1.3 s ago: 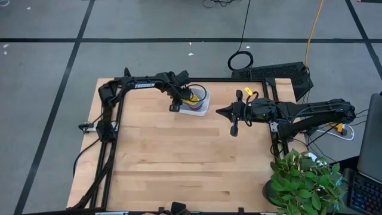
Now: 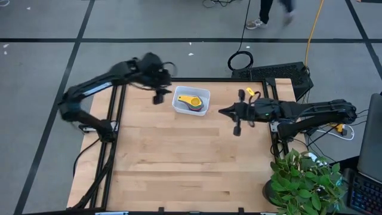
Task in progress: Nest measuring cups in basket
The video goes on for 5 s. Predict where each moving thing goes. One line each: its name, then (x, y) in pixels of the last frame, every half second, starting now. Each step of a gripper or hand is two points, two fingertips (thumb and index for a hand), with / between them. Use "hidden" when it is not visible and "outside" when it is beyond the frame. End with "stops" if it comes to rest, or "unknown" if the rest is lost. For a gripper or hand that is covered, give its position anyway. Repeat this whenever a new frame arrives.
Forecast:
passerby's hand: outside (171, 16)/(174, 18) (149, 38)/(152, 41) outside outside outside outside outside outside outside outside
robot's left gripper: (172, 85)/(173, 93) (144, 98)/(144, 98) (145, 108)/(145, 108) (142, 113)/(142, 113) (149, 117)/(149, 117) (149, 114)/(149, 114) stops
robot's right gripper: (218, 111)/(218, 111) (242, 106)/(242, 106) (247, 108)/(247, 108) (249, 112)/(249, 112) (243, 117)/(243, 117) stops

